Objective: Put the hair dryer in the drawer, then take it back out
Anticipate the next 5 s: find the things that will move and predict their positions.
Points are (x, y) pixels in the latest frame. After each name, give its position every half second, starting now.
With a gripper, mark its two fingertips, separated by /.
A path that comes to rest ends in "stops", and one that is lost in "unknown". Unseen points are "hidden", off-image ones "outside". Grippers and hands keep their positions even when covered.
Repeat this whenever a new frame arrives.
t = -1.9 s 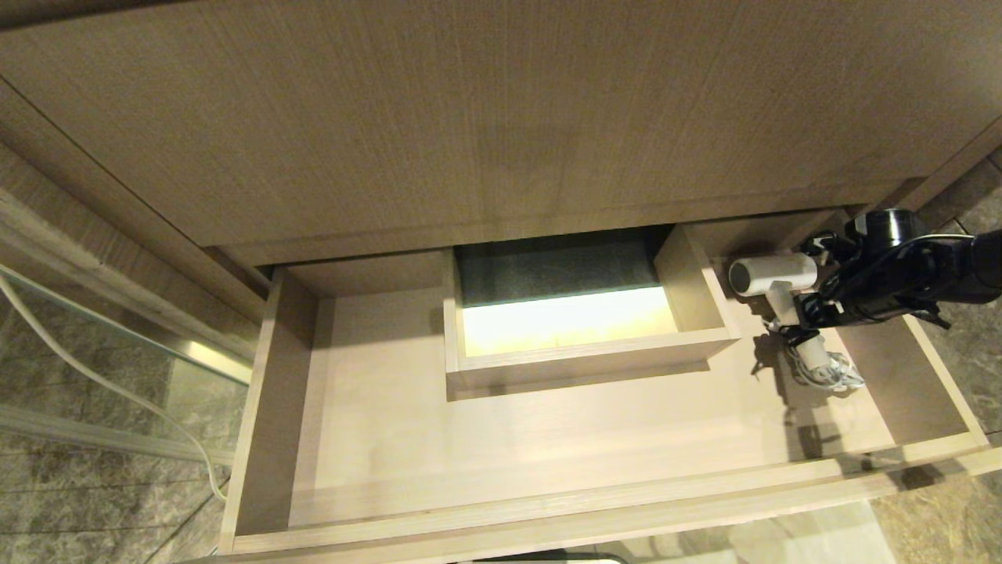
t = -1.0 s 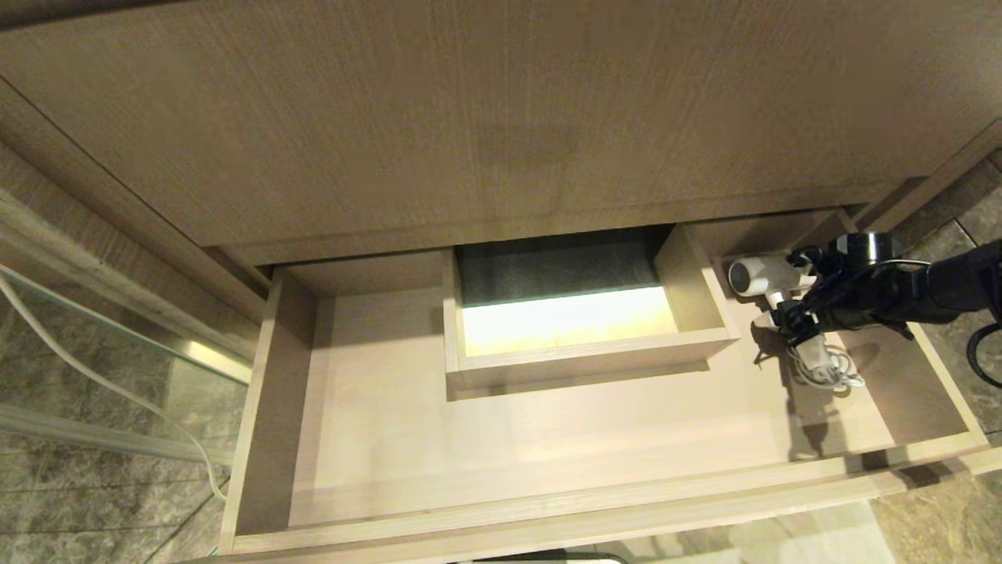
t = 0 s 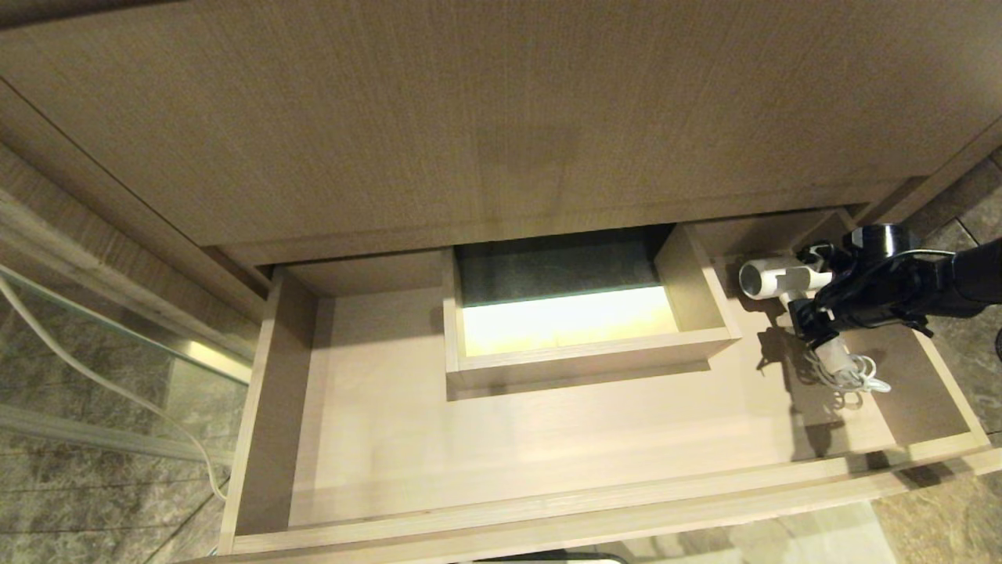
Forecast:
white hair dryer: (806, 313) (839, 314) (884, 310) (934, 300) (980, 286) (987, 236) (989, 221) (991, 216) (993, 211) (995, 206) (997, 203)
light wooden drawer: (587, 389) (587, 389) (587, 389) (587, 389) (587, 389) (587, 389) (587, 389) (587, 391) (580, 399) (575, 407) (571, 414)
robot's right gripper: (783, 322)/(808, 319) (806, 330)/(832, 327) (846, 332)/(876, 326) (902, 327)/(939, 317) (957, 327)/(999, 314) outside outside outside outside outside outside

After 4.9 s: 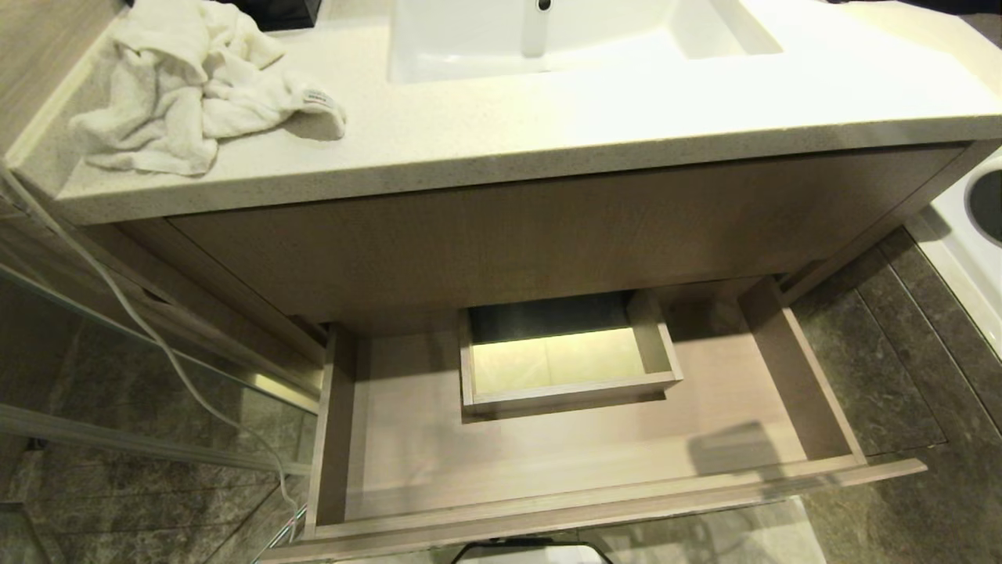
white hair dryer: (997, 204) (997, 200) (996, 197) (996, 197) (997, 196) (997, 197) (995, 199) (993, 201) (993, 196) (994, 188) (991, 173)
light wooden drawer: (571, 414) (568, 419) (567, 423) (567, 423) (567, 423) (567, 423) (567, 423) (567, 423) (568, 438) (569, 461) (572, 494)

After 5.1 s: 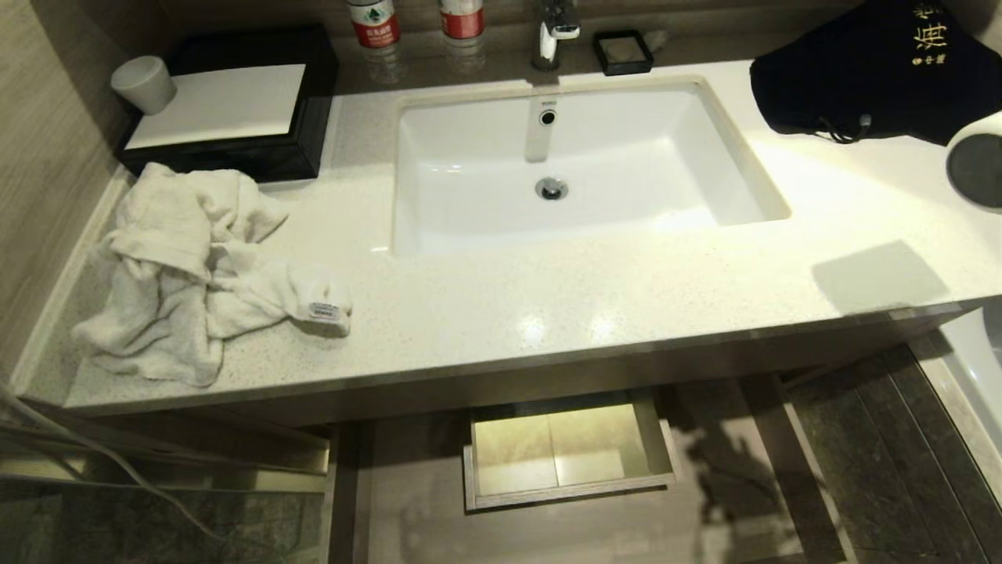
white hair dryer: (989, 168) (979, 162) (958, 173) (933, 186) (910, 199) (897, 211) (894, 215) (894, 216) (894, 216) (895, 214) (890, 199)
robot's right gripper: outside outside (967, 237)/outside (890, 229)/(914, 205) (883, 232)/(906, 211) (879, 246)/(915, 212) (913, 226)/(963, 176) outside outside outside outside

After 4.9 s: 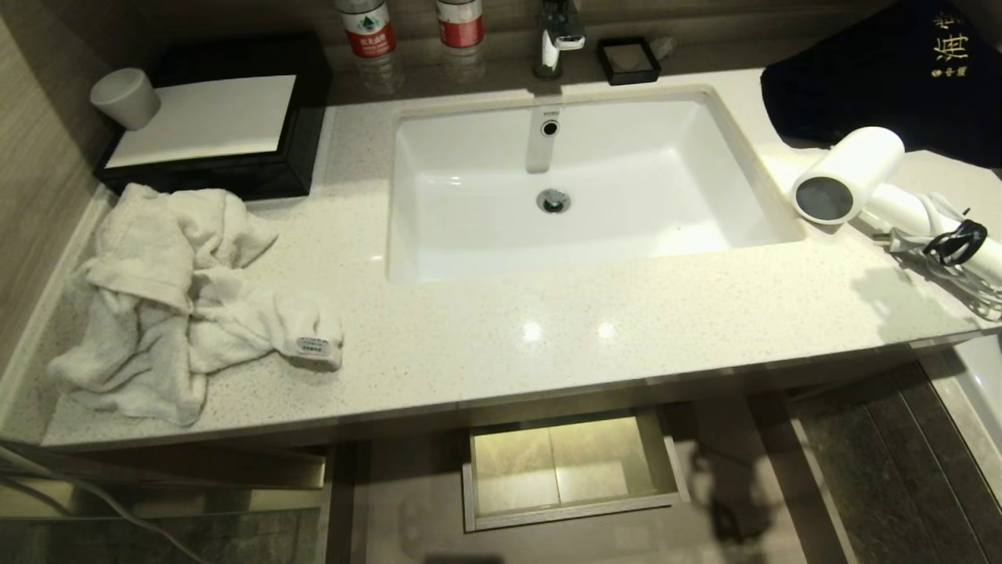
white hair dryer: (899, 210) (866, 169) (833, 130) (808, 97) (789, 77) (820, 50) (852, 24) (877, 3) hidden hidden hidden
light wooden drawer: (575, 519) (572, 483) (568, 447) (565, 415) (564, 392) (566, 386) (569, 380) (572, 376) (577, 377) (581, 378) (584, 381)

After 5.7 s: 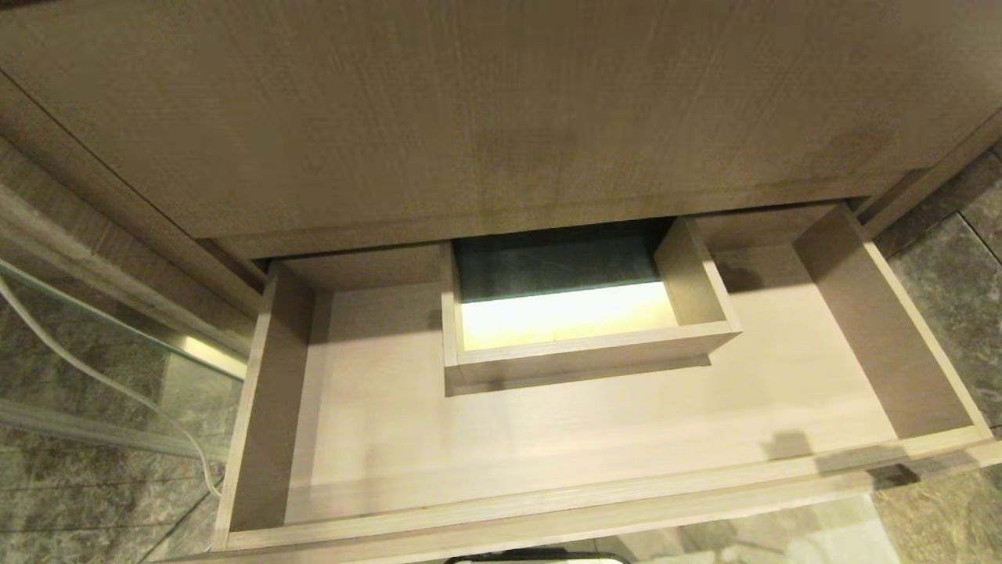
light wooden drawer: (587, 385) (593, 385) (594, 384) (593, 385) (593, 385) (593, 385) (589, 365) (579, 318) (568, 273) (563, 252) (562, 249)
robot's right gripper: outside (986, 352)/(989, 351) (983, 414)/(986, 414) outside (979, 505)/(981, 504) (979, 503)/(981, 502) (958, 474)/(960, 473) (903, 371)/(905, 370) (874, 293)/(876, 293) (909, 320)/(910, 319) (963, 358)/(965, 357)

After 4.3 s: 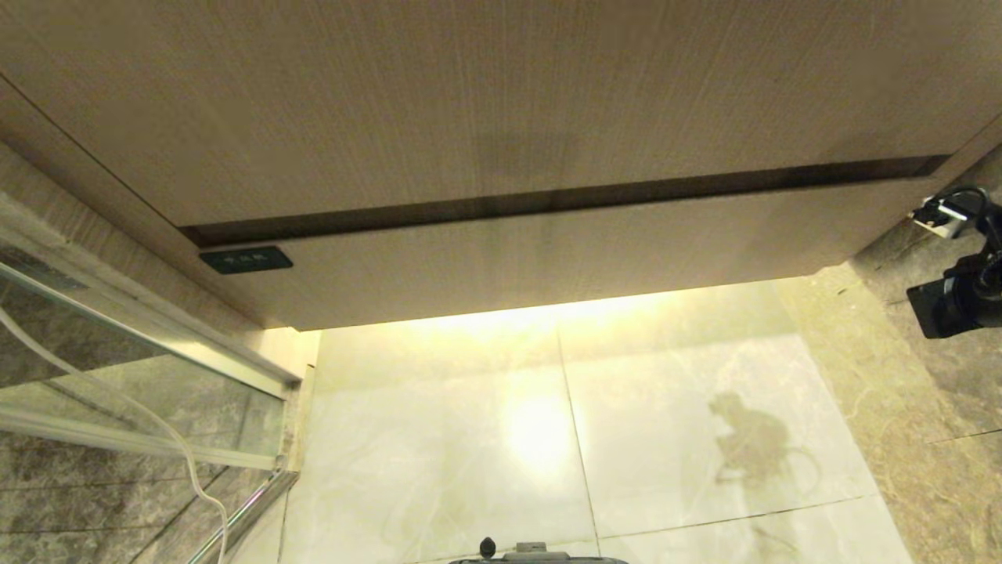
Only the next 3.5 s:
robot's right gripper: (892, 311)/(894, 311) (930, 328)/(932, 328) outside outside outside outside stops

